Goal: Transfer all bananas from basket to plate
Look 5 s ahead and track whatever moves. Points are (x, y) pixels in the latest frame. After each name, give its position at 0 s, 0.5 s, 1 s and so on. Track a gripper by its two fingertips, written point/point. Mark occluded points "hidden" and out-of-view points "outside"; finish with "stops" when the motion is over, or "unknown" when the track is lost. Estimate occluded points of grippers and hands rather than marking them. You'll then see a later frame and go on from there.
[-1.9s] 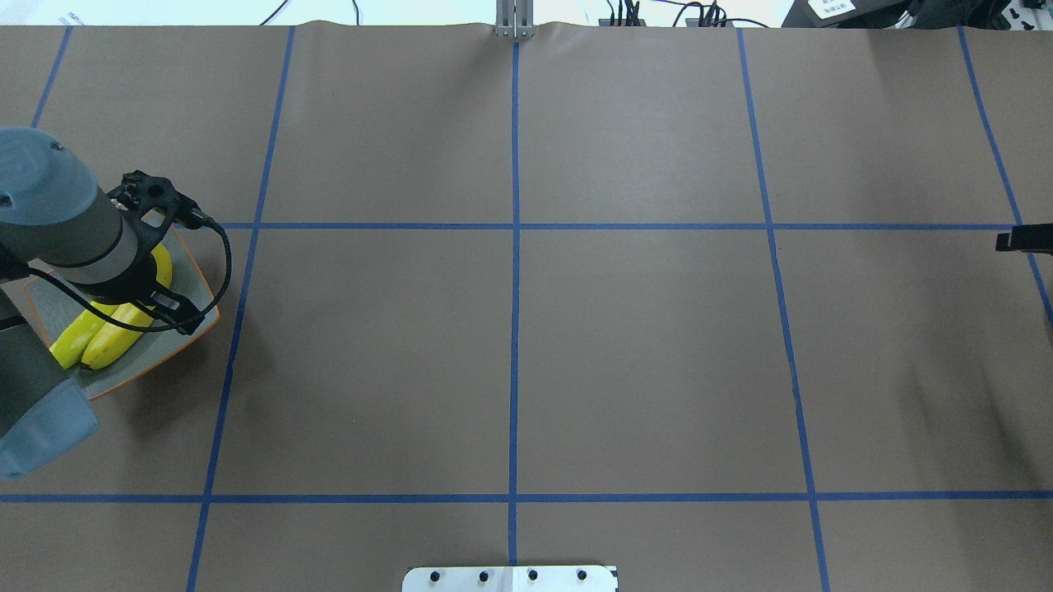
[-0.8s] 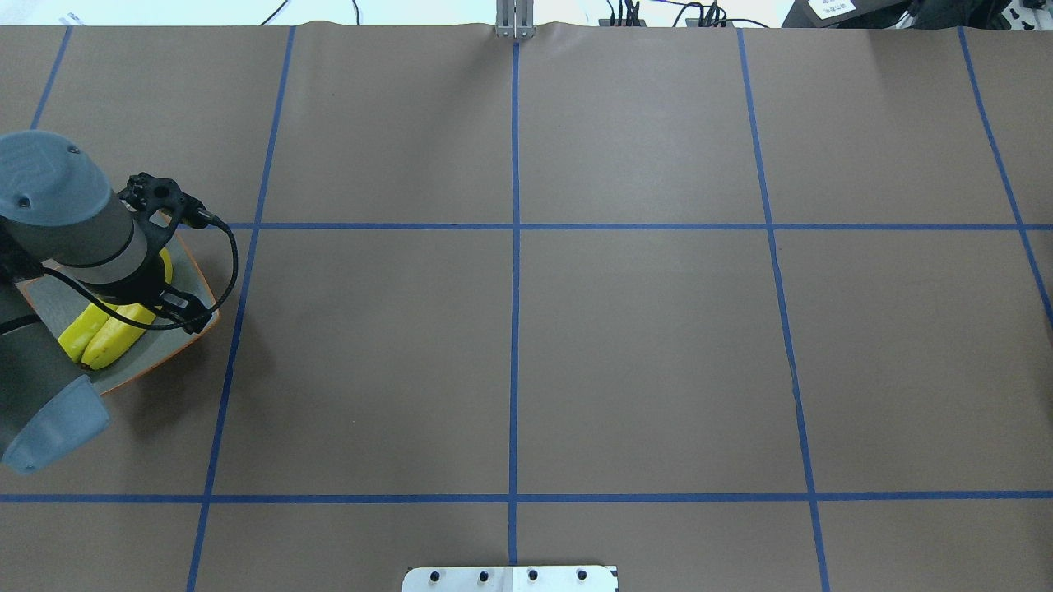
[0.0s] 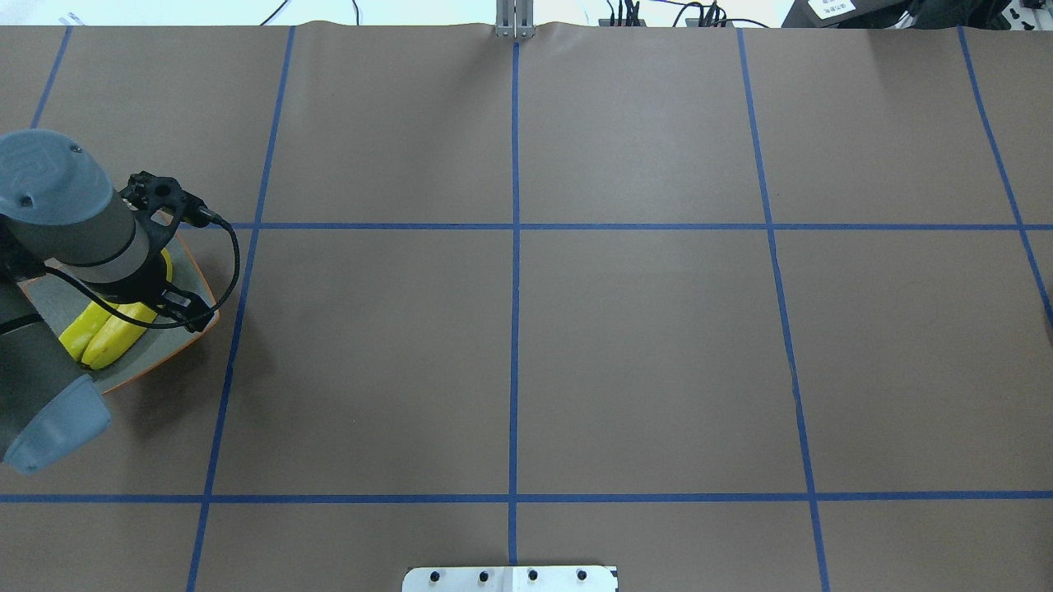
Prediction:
yellow banana: hidden hidden hidden hidden hidden (1028, 173) (816, 158) (653, 199) (565, 250) (524, 289) (510, 306)
robot's left gripper: (135, 297)/(196, 326) (134, 296)/(196, 326) (134, 296)/(195, 326) (134, 297)/(195, 326) (145, 292)/(206, 321) (206, 276)/(266, 302) (266, 261)/(329, 275) (353, 265)/(412, 254) (399, 272)/(456, 251) (432, 257)/(490, 233) (470, 262)/(528, 237)
robot's right gripper: outside outside outside outside outside (1011, 201)/(1030, 205) (791, 184)/(810, 191) (640, 226)/(660, 234) (551, 276)/(573, 283) (512, 319)/(534, 326) (495, 331)/(518, 338)

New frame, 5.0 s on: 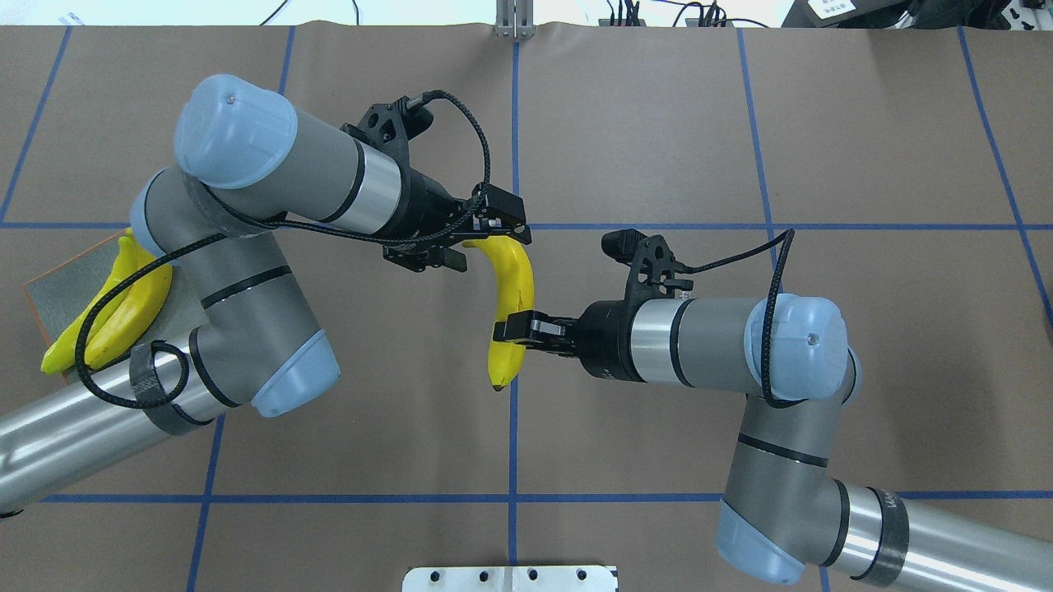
yellow banana: (510, 306) (505, 306) (502, 307) (487, 308) (416, 305) (280, 326) (225, 350) hidden hidden hidden hidden
robot's left gripper: (468, 262)/(526, 237) (486, 267)/(544, 241) (508, 272)/(540, 259) (504, 275)/(530, 265) (409, 276)/(436, 271) (294, 296)/(325, 303) (227, 318)/(259, 328) (172, 317)/(204, 329) (150, 310)/(181, 322) (140, 307)/(170, 319) (134, 300)/(164, 313)
robot's right gripper: (496, 331)/(519, 338) (490, 328)/(512, 335) (486, 321)/(510, 328) (499, 311)/(551, 328) (567, 309)/(615, 326) (601, 305)/(648, 323) stops

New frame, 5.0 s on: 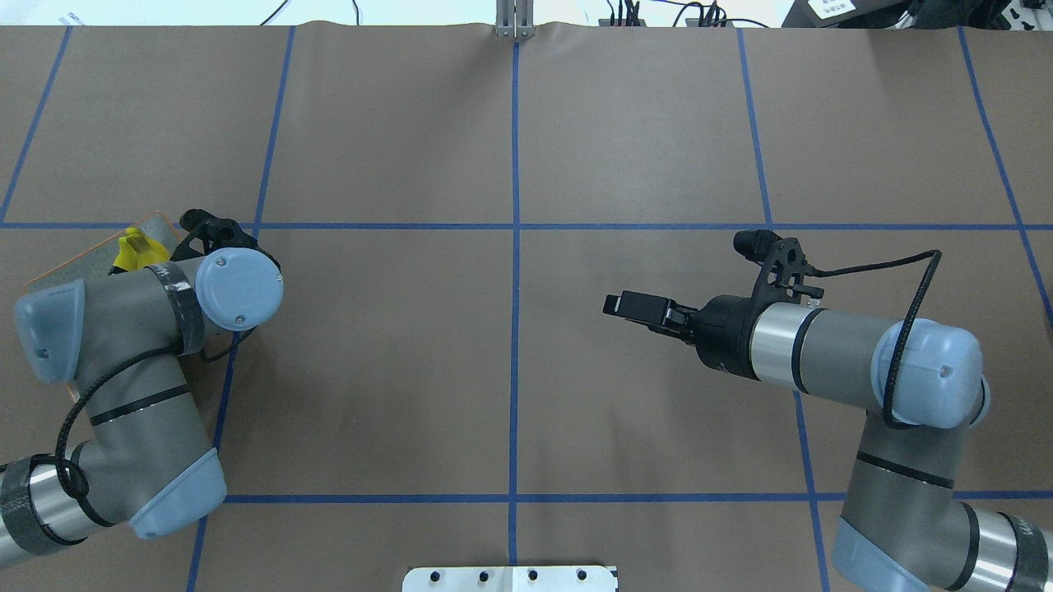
robot's left gripper: (134, 300)/(164, 313) (143, 296)/(172, 309) (144, 292)/(174, 306) (133, 279)/(198, 307) (166, 251)/(233, 282) (205, 265)/(276, 290) (238, 281)/(310, 299) (241, 283)/(312, 300) stops
robot's right gripper: (606, 303)/(653, 322) (605, 301)/(652, 320) (605, 298)/(652, 317) (604, 299)/(651, 318) (604, 299)/(651, 318) (627, 296)/(674, 315) (784, 260)/(832, 277) (994, 268)/(1051, 271) outside outside outside

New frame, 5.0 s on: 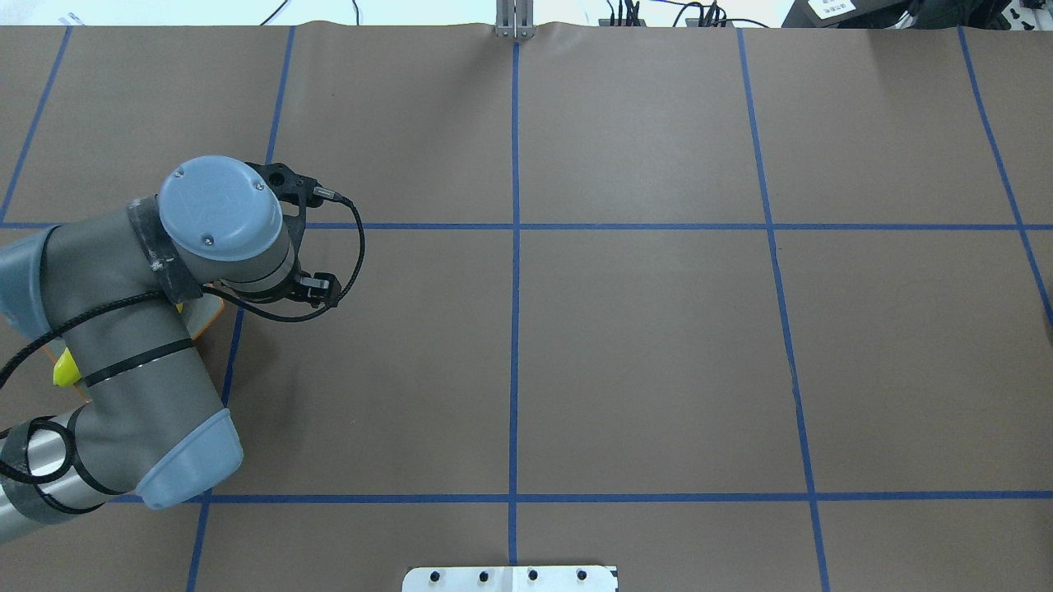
yellow banana: hidden hidden hidden hidden hidden hidden hidden hidden (733, 219) (676, 245) (620, 271)
robot's left gripper: (246, 286)/(316, 301) (246, 286)/(316, 301) (247, 286)/(317, 301) (248, 286)/(318, 300) (262, 284)/(331, 296) (318, 284)/(382, 288) (409, 266)/(468, 258) (485, 256)/(544, 236) (549, 246)/(601, 208) (569, 240)/(619, 196) (572, 245)/(623, 201)
robot's right gripper: outside outside outside outside outside outside (996, 171)/(1020, 176) (836, 191)/(859, 200) (699, 222)/(722, 232) (617, 264)/(641, 271) (597, 273)/(621, 280)

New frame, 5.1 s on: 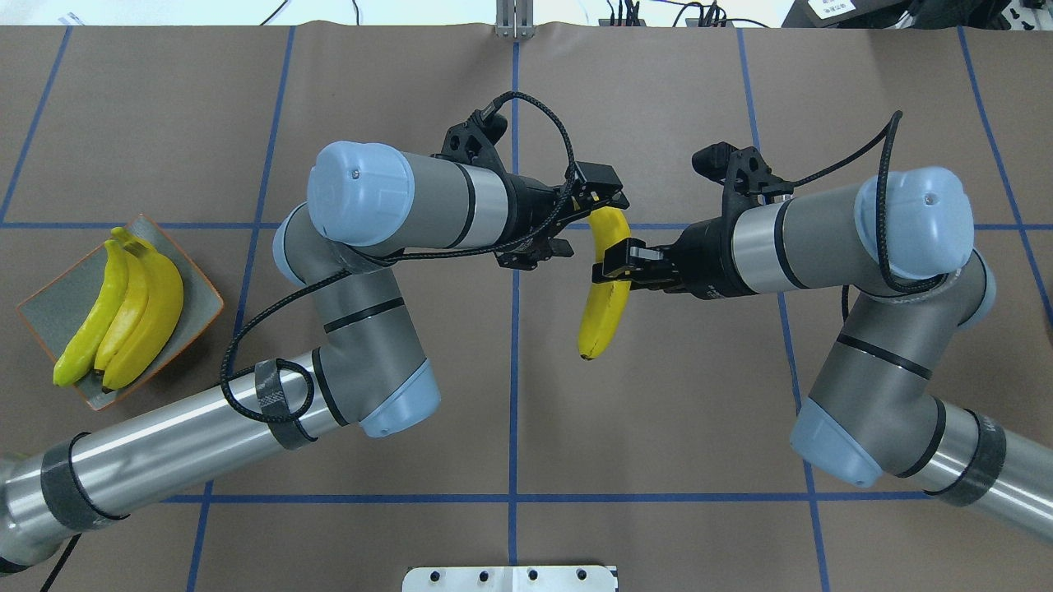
yellow banana: (607, 276) (595, 287) (587, 295) (504, 279) (400, 258) (310, 243) (190, 257) (59, 279) (42, 285) (49, 287) (48, 292)
robot's left gripper: (573, 245)/(623, 201) (577, 247)/(623, 207) (592, 244)/(614, 225) (577, 246)/(599, 227) (435, 230)/(457, 219) (276, 203)/(305, 201) (89, 201)/(124, 212) (13, 237)/(50, 248) (24, 243)/(61, 249) (31, 254)/(67, 254) (30, 264)/(65, 261)
robot's right gripper: (595, 275)/(619, 281) (582, 284)/(607, 290) (575, 285)/(601, 291) (595, 279)/(650, 292) (635, 284)/(689, 297) (659, 284)/(712, 298) (662, 286)/(715, 300) (661, 286)/(714, 301) (660, 286)/(713, 300) stops

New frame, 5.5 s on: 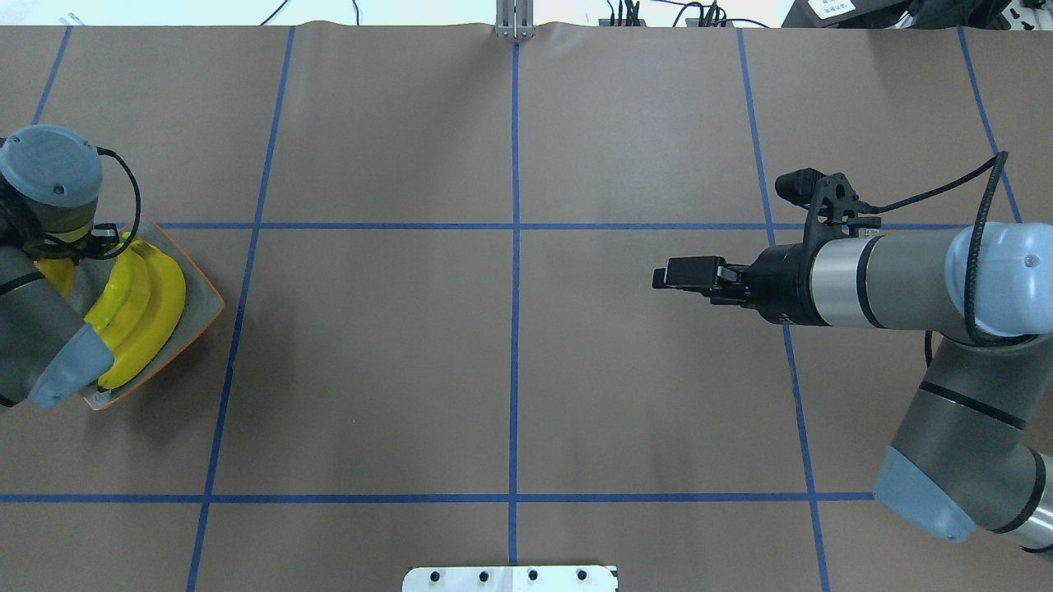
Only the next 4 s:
yellow banana: (46, 298) (59, 305) stops
robot's left gripper: (36, 265)/(71, 262) (22, 248)/(104, 244) (37, 215)/(124, 208) (55, 208)/(143, 205) outside/(80, 187) outside/(15, 166) outside outside outside
robot's right gripper: (655, 280)/(708, 295) (655, 280)/(708, 295) (657, 280)/(709, 295) (734, 257)/(786, 276) (905, 228)/(957, 242) (1037, 214)/outside outside outside outside

